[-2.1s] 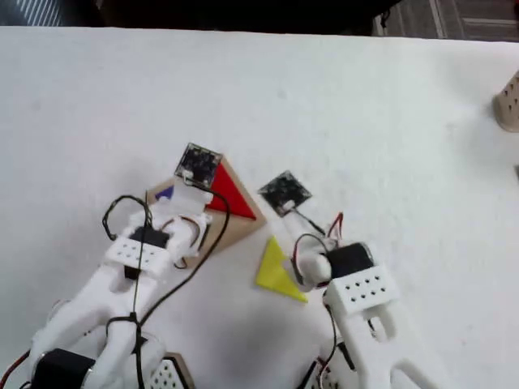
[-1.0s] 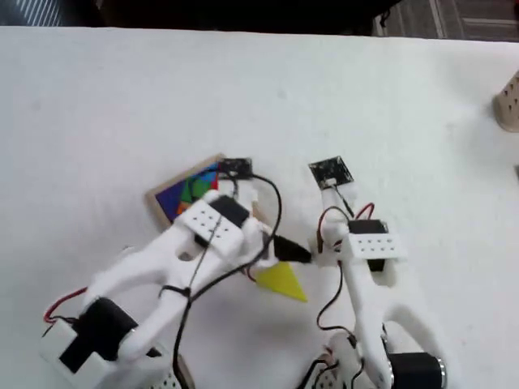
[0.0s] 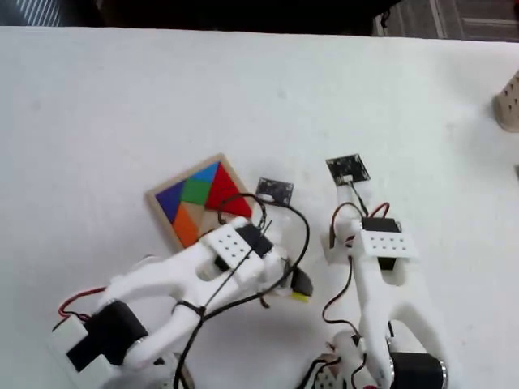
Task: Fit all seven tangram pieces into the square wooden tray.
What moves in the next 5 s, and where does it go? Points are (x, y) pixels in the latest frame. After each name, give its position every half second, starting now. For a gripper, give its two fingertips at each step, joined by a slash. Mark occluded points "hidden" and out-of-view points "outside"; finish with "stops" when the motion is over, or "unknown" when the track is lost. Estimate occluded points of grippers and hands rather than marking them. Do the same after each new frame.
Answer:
yellow triangle tangram piece: (279, 273) (277, 271) (275, 266) (272, 259) (272, 259) (272, 259) (271, 259) stops
left gripper: (261, 274)/(309, 294) (262, 272)/(297, 291) (260, 267)/(287, 287) (256, 257)/(280, 279) (255, 249)/(279, 270) (258, 245)/(283, 265) (258, 245)/(284, 270) (258, 246)/(285, 276) (259, 245)/(282, 269) (260, 244)/(275, 262) (260, 244)/(281, 271)

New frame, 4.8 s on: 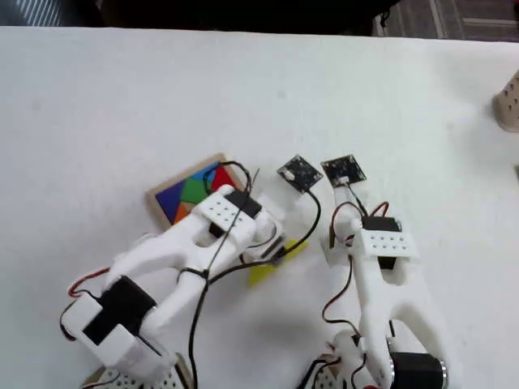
yellow triangle tangram piece: (270, 255) (270, 255) (272, 255) (274, 254) (271, 250) (264, 240) (226, 207) (215, 208) (215, 215) (218, 220) (219, 221)
left gripper: (260, 244)/(277, 264) (260, 244)/(286, 280) (264, 243)/(285, 282) (267, 241)/(281, 278) (264, 238)/(276, 269) (256, 228)/(269, 258) (215, 196)/(231, 224) (205, 198)/(222, 225) (205, 205)/(221, 233) (201, 205)/(219, 231) (197, 192)/(225, 209)

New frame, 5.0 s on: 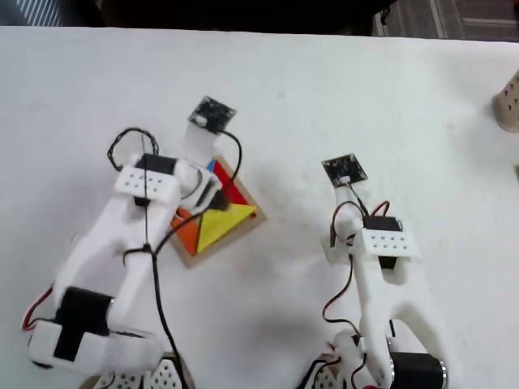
left gripper: (197, 192)/(225, 209) (209, 197)/(224, 206) (218, 208)/(228, 213) (216, 220)/(226, 225) (214, 224)/(224, 229) (193, 218)/(203, 223) (141, 236)/(151, 238) (116, 261)/(126, 261) (116, 274)/(126, 276) stops
right gripper: (339, 241)/(349, 238) (339, 241)/(349, 238) (339, 241)/(349, 238) (339, 241)/(349, 238) (339, 241)/(349, 238) (339, 241)/(349, 238) (323, 248)/(332, 243) (302, 269)/(311, 262) (295, 292)/(303, 284) stops

